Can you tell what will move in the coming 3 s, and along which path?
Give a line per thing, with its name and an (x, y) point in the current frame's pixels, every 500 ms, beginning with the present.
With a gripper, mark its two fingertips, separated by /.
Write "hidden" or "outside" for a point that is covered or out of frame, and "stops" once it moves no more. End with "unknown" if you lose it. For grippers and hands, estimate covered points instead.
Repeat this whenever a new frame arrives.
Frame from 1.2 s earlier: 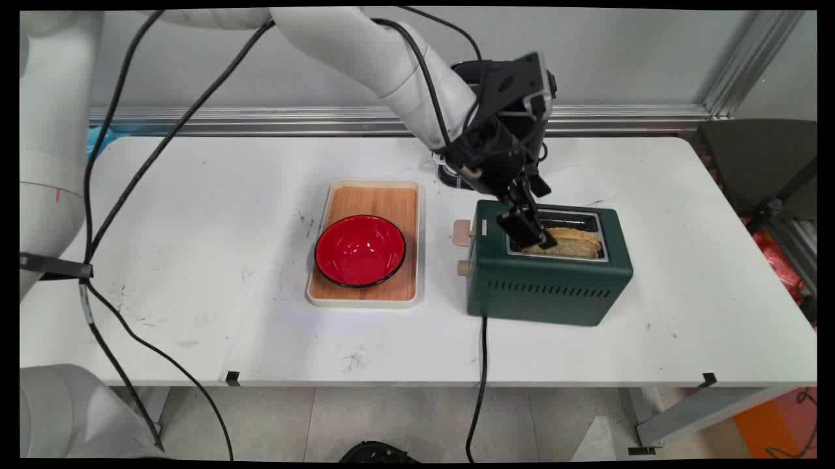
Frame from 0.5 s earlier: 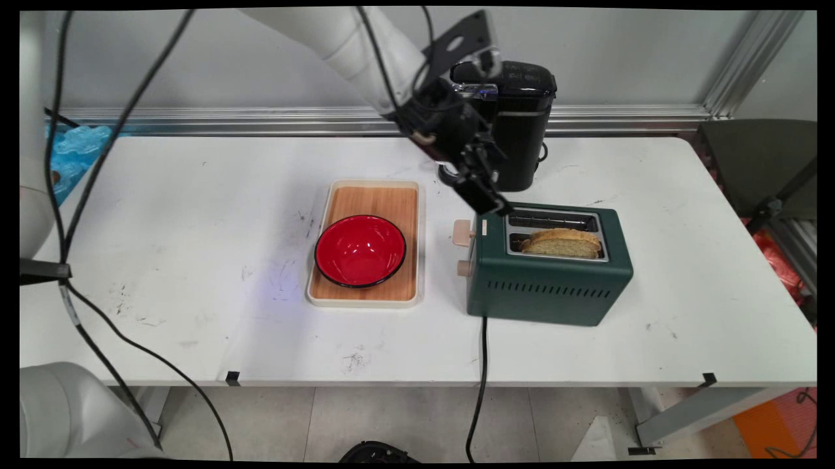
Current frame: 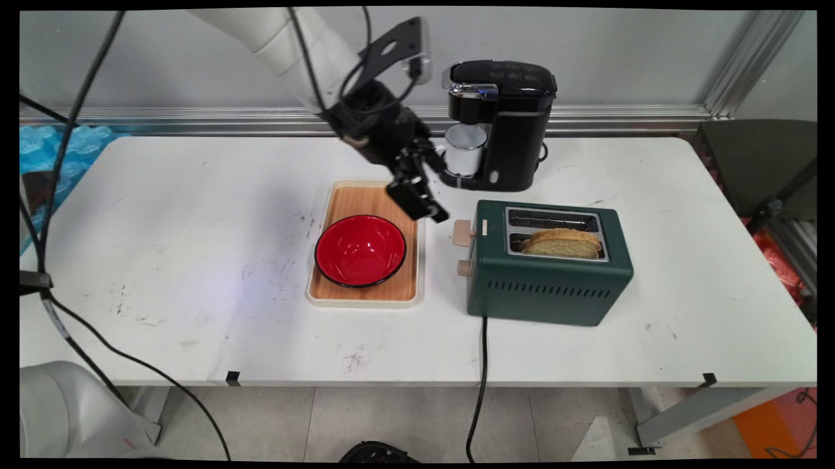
black robot gripper: (442, 216)/(441, 167) (415, 213)/(417, 192) (427, 209)/(430, 202) (446, 218)/(450, 212) (461, 227)/(465, 222) (463, 234)/(467, 229) (465, 238)/(468, 233)

